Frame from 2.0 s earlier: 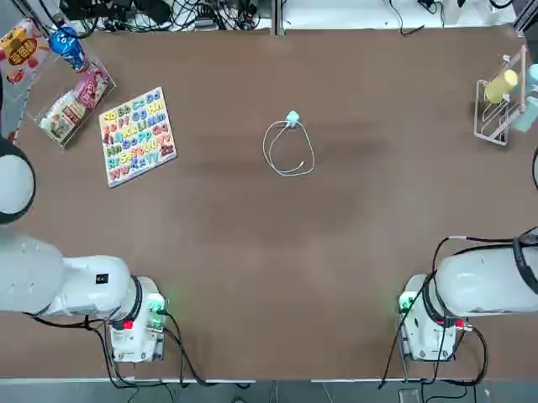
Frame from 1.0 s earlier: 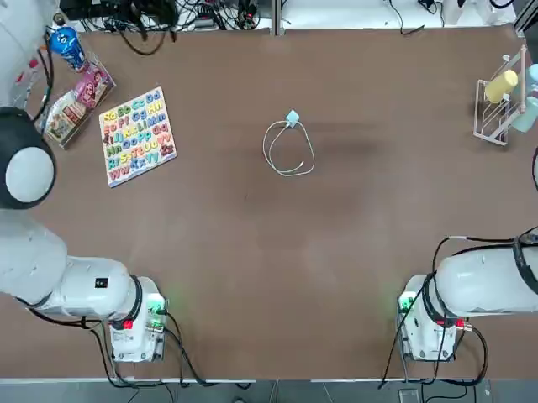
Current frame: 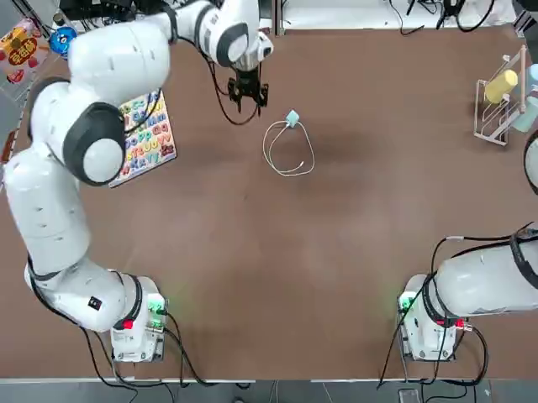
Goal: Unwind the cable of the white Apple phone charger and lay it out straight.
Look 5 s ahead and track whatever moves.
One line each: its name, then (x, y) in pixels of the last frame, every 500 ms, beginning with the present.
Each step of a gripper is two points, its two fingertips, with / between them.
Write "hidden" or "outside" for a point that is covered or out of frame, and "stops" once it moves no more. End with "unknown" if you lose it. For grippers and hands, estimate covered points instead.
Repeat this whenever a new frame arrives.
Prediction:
phone charger with white cable: (289, 145) (289, 145) (289, 145) (289, 145) (289, 145) (286, 145) (284, 144) (275, 144) (268, 146) (263, 149) (261, 153)
left gripper: (240, 113)/(259, 115) (248, 130)/(265, 132) (253, 142)/(268, 144) (255, 148)/(268, 149) (259, 150)/(265, 151) (259, 150)/(262, 150) (255, 146)/(258, 146) (242, 141)/(245, 141) (233, 140)/(236, 140) (228, 142)/(231, 143) (228, 150)/(230, 151)
right gripper: (408, 14)/(437, 29) (399, 22)/(427, 38) (389, 29)/(417, 46) (387, 30)/(414, 47) (387, 31)/(413, 48) (382, 32)/(408, 49) (373, 31)/(398, 49) (362, 26)/(386, 45) (353, 29)/(376, 48) (345, 38)/(366, 57) (330, 50)/(350, 68)

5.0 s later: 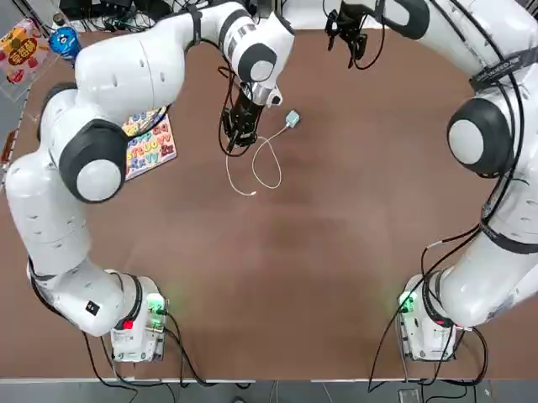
phone charger with white cable: (261, 153) (264, 160) (267, 175) (271, 189) (272, 195) (272, 200) (273, 201) (274, 200) (275, 196) (277, 189) (278, 182)
left gripper: (228, 150)/(230, 151) (233, 161)/(235, 162) (242, 193)/(245, 194) (251, 225)/(253, 225) (252, 235)/(254, 236) (253, 245)/(255, 246) (253, 246)/(256, 246) (253, 244)/(256, 245) (252, 238)/(255, 239) (251, 229)/(254, 230) (251, 221)/(253, 221)
right gripper: (330, 50)/(350, 68) (311, 58)/(330, 74) (295, 78)/(314, 91) (284, 98)/(302, 108) (285, 109)/(302, 118) (286, 120)/(301, 127) (287, 123)/(300, 128) (289, 124)/(298, 128) (291, 116)/(300, 120) (295, 102)/(304, 105) (298, 90)/(308, 93)

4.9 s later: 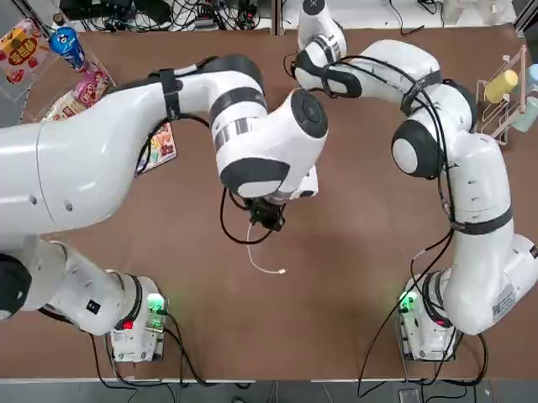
phone charger with white cable: (278, 183) (279, 178) (280, 173) (281, 170) (281, 170) (281, 174) (287, 177) (291, 179) stops
left gripper: (250, 222)/(253, 223) (251, 213)/(254, 214) (252, 203)/(255, 204) (253, 197)/(256, 198) (253, 197)/(256, 198) (249, 195)/(263, 200) (245, 180)/(271, 191) (232, 140)/(266, 149) (202, 88)/(235, 89) (162, 57)/(194, 57) (128, 41)/(160, 42)
right gripper: (298, 91)/(308, 93) (298, 89)/(307, 91) (297, 88)/(307, 89) (297, 87)/(307, 88) (295, 85)/(308, 86) (299, 73)/(317, 76) (325, 47)/(344, 52) (369, 25)/(390, 27) (412, 19)/(438, 14) outside outside

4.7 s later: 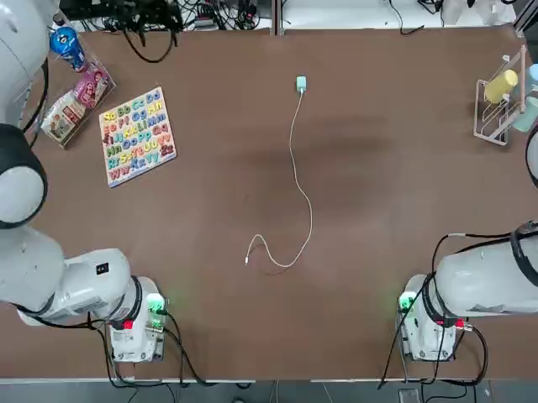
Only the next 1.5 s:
left gripper: (144, 46)/(176, 47) (118, 38)/(149, 39) (95, 31)/(127, 32) (81, 27)/(113, 28)

